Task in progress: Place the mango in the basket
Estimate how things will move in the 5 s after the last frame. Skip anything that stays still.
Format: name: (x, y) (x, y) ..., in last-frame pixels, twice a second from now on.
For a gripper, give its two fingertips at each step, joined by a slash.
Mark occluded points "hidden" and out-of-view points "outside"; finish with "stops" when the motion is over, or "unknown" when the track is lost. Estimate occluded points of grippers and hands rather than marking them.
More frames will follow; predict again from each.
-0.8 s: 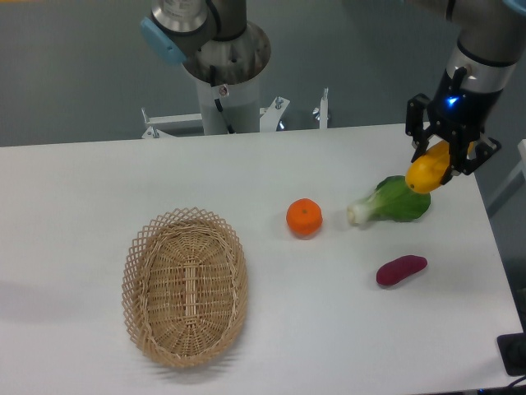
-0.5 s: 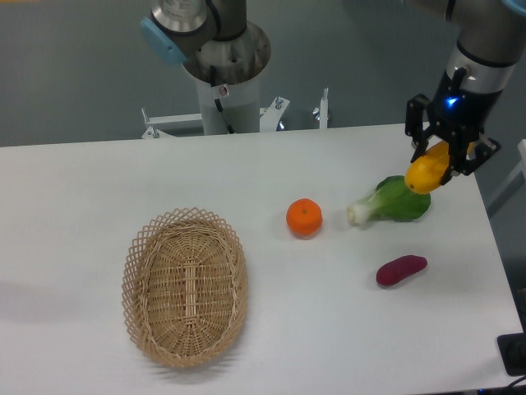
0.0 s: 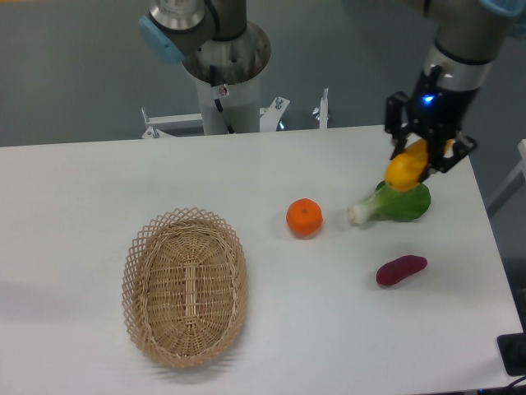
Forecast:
yellow mango: (413, 165) (330, 193) (230, 259) (213, 278) (196, 297) (183, 311) stops
gripper: (421, 175)/(402, 160) (338, 203)/(318, 190) (236, 271)/(215, 261) (194, 313)/(179, 301) (185, 321)/(173, 307) (185, 327)/(160, 299) (217, 329)/(183, 299) (311, 302)/(267, 271) (391, 253)/(345, 220) (431, 215)/(390, 180) (440, 208)/(398, 173)

